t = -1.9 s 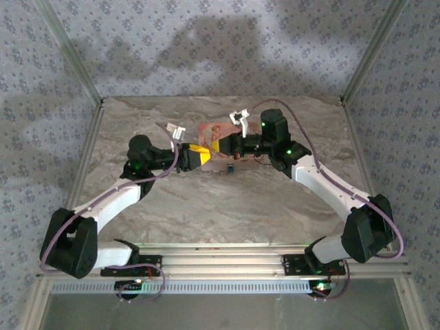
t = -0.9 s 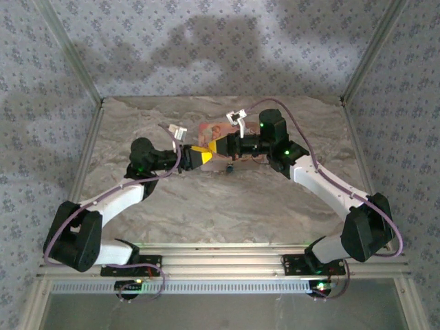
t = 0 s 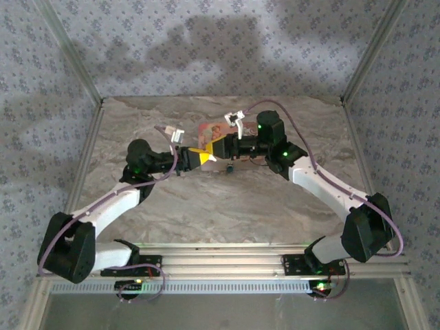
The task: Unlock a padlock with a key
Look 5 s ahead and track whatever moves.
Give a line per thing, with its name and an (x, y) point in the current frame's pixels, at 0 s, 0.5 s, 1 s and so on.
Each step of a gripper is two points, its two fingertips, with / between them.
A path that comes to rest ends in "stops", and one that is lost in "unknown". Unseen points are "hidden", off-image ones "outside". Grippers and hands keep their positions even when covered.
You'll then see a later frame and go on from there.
pink decorated box: (230, 146) (230, 146) (230, 146) (229, 145) (228, 143) (225, 144) (221, 145) stops
small blue padlock: (230, 168) (230, 168) hidden hidden hidden hidden hidden (218, 162) stops
small silver key: (211, 157) (203, 166) (200, 177) (198, 184) (198, 186) (202, 182) (208, 175) (211, 170) (212, 169) stops
robot's left gripper: (209, 154)/(209, 154) (202, 166)/(202, 166) (198, 182)/(198, 182) (198, 185)/(198, 185) (197, 187)/(197, 187) (200, 188)/(200, 188) (206, 176)/(206, 176) (210, 171)/(210, 171) (212, 169)/(212, 169) stops
robot's right gripper: (206, 147)/(209, 145) (223, 147)/(233, 147) (228, 173)/(242, 174) (223, 167)/(235, 167) (226, 164)/(229, 164) (220, 164)/(224, 164) (215, 160)/(218, 162) stops

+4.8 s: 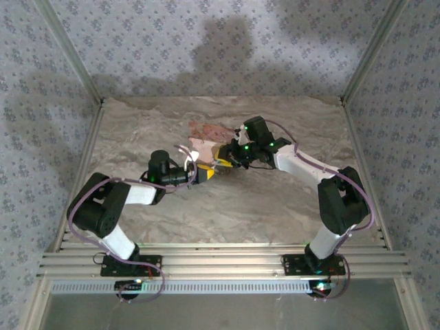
small blue padlock: (218, 162) (218, 162) (219, 163) (220, 164) (220, 165) (218, 168) stops
robot's left gripper: (214, 170)/(214, 170) (214, 168)/(214, 168) (215, 169)/(215, 169) (215, 170)/(215, 170) (216, 170)/(216, 170) (216, 170)/(217, 171) (199, 171)/(205, 174) (202, 176)/(206, 177) (208, 170)/(210, 171) (209, 171)/(211, 172) (213, 169)/(215, 170)
robot's right gripper: (216, 158)/(218, 159) (215, 158)/(218, 160) (215, 158)/(218, 160) (216, 162)/(218, 164) (215, 163)/(217, 164) (215, 164)/(217, 166) (214, 171)/(217, 172) (212, 169)/(214, 170) stops

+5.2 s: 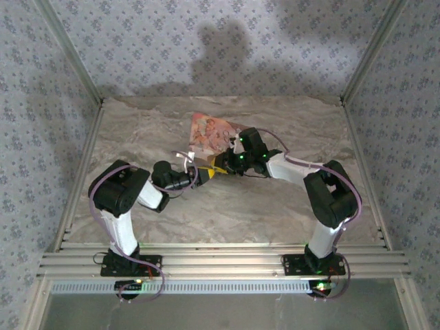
small blue padlock: (217, 169) (216, 171) (213, 179) (212, 178) (210, 176) (210, 178) (211, 178) (212, 178) (226, 178) (232, 175) (228, 172)
small silver key: (214, 171) (213, 173) (210, 181) (210, 181) (208, 180) (208, 182) (209, 182) (210, 183) (224, 182) (230, 180) hidden
robot's left gripper: (214, 169)/(215, 170) (213, 171)/(213, 171) (210, 180)/(210, 180) (210, 180)/(210, 180) (209, 181)/(209, 181) (209, 182)/(209, 182) (211, 185)/(211, 185) (209, 185)/(211, 186) (201, 176)/(208, 181) (199, 180)/(207, 184) (197, 181)/(204, 186)
robot's right gripper: (212, 165)/(214, 167) (212, 167)/(214, 169) (209, 175)/(217, 180) (206, 172)/(215, 178) (206, 170)/(216, 177) (207, 173)/(218, 180) (210, 178)/(212, 179) (212, 180)/(212, 180) (229, 178)/(229, 178) (232, 176)/(232, 176) (228, 171)/(228, 171)

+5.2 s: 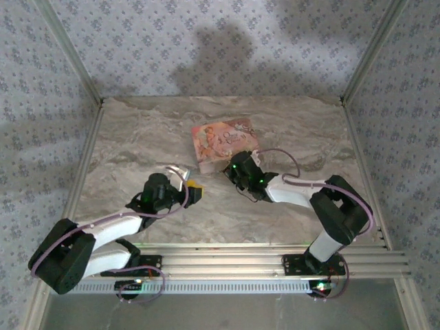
pink decorated box: (225, 145) (225, 144) (227, 140) (231, 139) (239, 140) (234, 135) (221, 138) (217, 141) stops
small blue padlock: (226, 171) (226, 171) (229, 166) (236, 161) (248, 160) (246, 153) (230, 158) (232, 161) (228, 167) (217, 183) (214, 195)
robot's left gripper: (196, 182)/(204, 187) (194, 184)/(202, 188) (192, 185)/(200, 190) (189, 185)/(198, 189) (186, 185)/(195, 190) (184, 186)/(193, 191) (182, 176)/(192, 180) (192, 153)/(200, 153) (192, 154)/(200, 154) (173, 153)/(187, 154) (167, 179)/(182, 179)
robot's right gripper: (227, 169)/(227, 169) (229, 169)/(229, 169) (230, 160)/(230, 160) (237, 158)/(237, 158) (252, 157)/(252, 157) (246, 150)/(246, 150) (227, 162)/(227, 162) (230, 163)/(230, 163) (233, 160)/(233, 160) (233, 168)/(233, 168) (213, 198)/(213, 198)

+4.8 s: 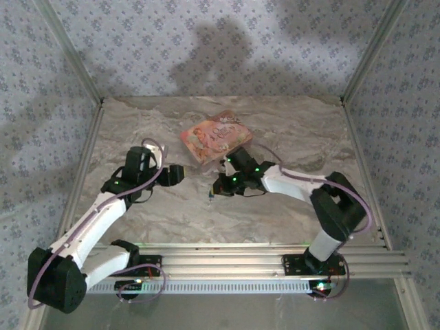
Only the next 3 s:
small blue padlock: (211, 193) (217, 199) stops
robot's left gripper: (167, 169)/(182, 169) (166, 184)/(181, 183) (151, 173)/(173, 170) (133, 162)/(157, 162) (129, 159)/(152, 157) (127, 156)/(150, 154) (127, 156)/(150, 154)
robot's right gripper: (213, 192)/(213, 192) (215, 197)/(221, 197) (229, 172)/(248, 171) (292, 164)/(317, 169) (301, 160)/(325, 165) (297, 155)/(321, 158) (297, 155)/(321, 158)

